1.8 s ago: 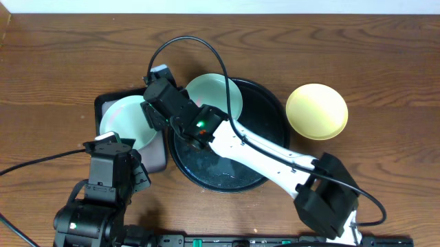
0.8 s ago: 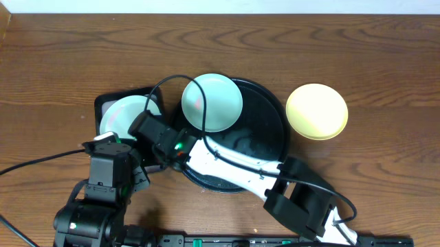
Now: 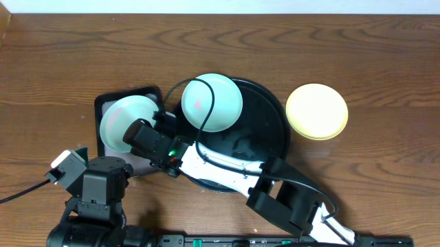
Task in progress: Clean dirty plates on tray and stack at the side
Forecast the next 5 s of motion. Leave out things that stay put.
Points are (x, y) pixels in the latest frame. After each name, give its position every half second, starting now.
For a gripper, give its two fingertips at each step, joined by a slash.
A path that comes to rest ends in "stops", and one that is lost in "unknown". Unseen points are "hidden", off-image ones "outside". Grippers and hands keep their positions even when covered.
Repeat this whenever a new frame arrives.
robot's right gripper: (138, 140)/(153, 145) (142, 140)/(152, 144) (149, 138)/(149, 138) (134, 122)/(146, 123) (163, 51)/(182, 46) (149, 72)/(169, 55) (137, 110)/(154, 84) (135, 99)/(144, 84) (143, 98)/(143, 97) (136, 81)/(137, 79) (127, 90)/(142, 72)

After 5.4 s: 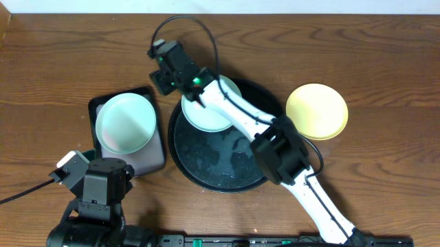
mint green plate: (126, 123) (126, 123) (126, 123) (132, 124) (137, 124) stops
green and yellow sponge: (93, 163) (93, 163) (93, 163) (100, 155) hidden (117, 129) (109, 119) (86, 129) (61, 145) (52, 153) (51, 154)
robot's left gripper: (98, 176)/(100, 174) (98, 176)/(100, 174) (98, 176)/(100, 174) (104, 164)/(106, 163) (114, 156)/(117, 155) (123, 142)/(125, 141) (108, 129)/(110, 128) (88, 133)/(90, 131) (62, 149)/(62, 147) (52, 157)/(52, 154) (52, 157)/(52, 154)
robot's right gripper: (152, 78)/(166, 70) (143, 92)/(156, 84) (148, 93)/(157, 87) (153, 97)/(158, 93) (170, 93)/(176, 89) (165, 97)/(181, 82) (158, 123)/(168, 99) (157, 144)/(157, 122) (153, 148)/(149, 126) (153, 150)/(149, 131) (153, 150)/(149, 135)

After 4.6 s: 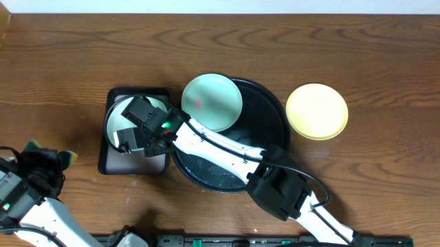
mint green plate: (137, 123) (137, 123) (137, 121) (132, 112) (134, 85) (163, 90) (198, 91) (225, 88) (248, 85) (278, 98) (329, 104)
mint green plate with pink spot: (212, 102) (212, 102) (212, 102) (212, 102) (212, 102) (215, 104) (221, 108) stops
green and yellow sponge: (51, 154) (51, 154) (50, 153) (48, 152) (47, 152) (51, 147) (72, 136) (103, 129) stops
robot's left gripper: (52, 157)/(52, 154) (52, 156)/(52, 154) (52, 156)/(51, 153) (50, 155)/(50, 152) (48, 154)/(48, 152) (50, 154)/(50, 152) (77, 133)/(78, 131) (107, 132)/(109, 131) stops
robot's right gripper: (151, 148)/(147, 131) (153, 150)/(150, 135) (150, 144)/(150, 144) (148, 141)/(148, 141) (143, 114)/(143, 114) (168, 115)/(168, 115) (188, 104)/(188, 104) (226, 87)/(226, 87) (241, 83)/(241, 83) (277, 97)/(277, 97) (301, 103)/(301, 103)

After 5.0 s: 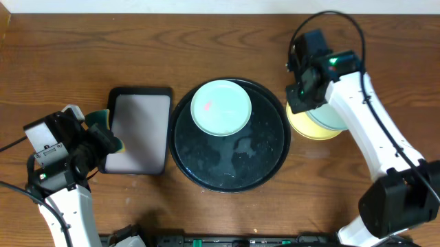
mint green plate: (329, 104) (324, 107) (320, 110) stops
mint green plate with pink spot: (221, 108) (221, 108) (221, 108) (221, 108) (221, 109) (222, 117) (226, 124) (229, 131) stops
green and yellow sponge: (104, 130) (109, 130) (114, 129) (141, 130) (158, 128) (168, 128) (184, 127) (199, 124) (206, 119) (214, 127) (214, 128)
robot's left gripper: (108, 134)/(110, 133) (108, 134)/(110, 133) (111, 135)/(112, 133) (144, 128)/(146, 128) (156, 128)/(159, 127) (163, 129)/(165, 129) (180, 126)/(182, 126) (195, 119)/(198, 119) (201, 116)/(203, 116) (208, 126)/(210, 126) (212, 129)/(214, 129)
robot's right gripper: (301, 103)/(301, 103) (285, 105)/(302, 101) (265, 101)/(280, 97) (252, 110)/(269, 107) (241, 105)/(255, 103) (249, 110)/(249, 110) (262, 112)/(262, 112) (256, 125)/(256, 125) stops

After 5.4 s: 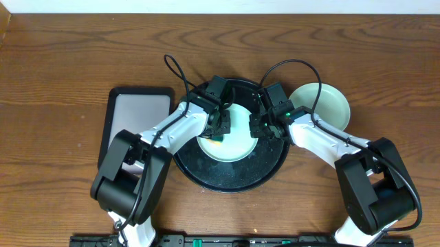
mint green plate with pink spot: (228, 132) (228, 132) (228, 132) (228, 132) (228, 132) (228, 132) (228, 132) (228, 132) (227, 132) (225, 132) (218, 120)
green and yellow sponge: (217, 128) (223, 120) (215, 126) (218, 131) (234, 133) (232, 126) (232, 131) (232, 135) (161, 134) hidden hidden
robot's left gripper: (218, 129)/(220, 129) (221, 119)/(223, 119) (210, 124)/(212, 124) (213, 131)/(215, 131) (238, 135)/(240, 135) (230, 127)/(232, 127) (214, 134)/(216, 134) (231, 137)/(233, 137) (161, 125)/(163, 124) (113, 147)/(115, 145) (113, 149)/(115, 147)
robot's right gripper: (255, 125)/(255, 125) (254, 125)/(254, 125) (254, 126)/(254, 126) (254, 125)/(254, 125) (254, 125)/(254, 125) (254, 125)/(254, 125) (254, 125)/(254, 125) (249, 126)/(257, 126) (249, 127)/(255, 127) (252, 126)/(252, 126) (253, 107)/(253, 107)

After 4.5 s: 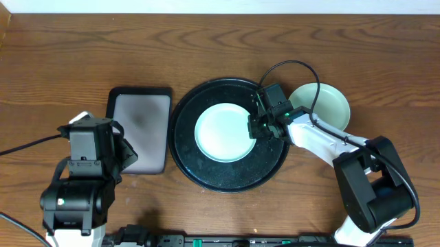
mint green plate with pink spot: (225, 132) (218, 120) (211, 109) (204, 98) (206, 96) (206, 111) (256, 95) (314, 110) (315, 110) (322, 112) (319, 111)
green and yellow sponge: hidden hidden hidden hidden hidden hidden (133, 128) (141, 127) stops
robot's left gripper: (113, 147)/(115, 145) (113, 149)/(115, 147) (113, 149)/(115, 148) (113, 149)/(115, 148) (113, 149)/(115, 148) (113, 146)/(115, 145) (123, 126)/(125, 126) (135, 127)/(137, 126) (137, 123)/(138, 123) stops
robot's right gripper: (252, 126)/(252, 126) (253, 107)/(253, 107) (228, 94)/(228, 94) (210, 84)/(210, 84) (214, 84)/(214, 84) (229, 94)/(229, 94) (292, 88)/(292, 88) (347, 110)/(347, 110) (346, 115)/(346, 115) (354, 117)/(354, 117) (346, 116)/(353, 118)

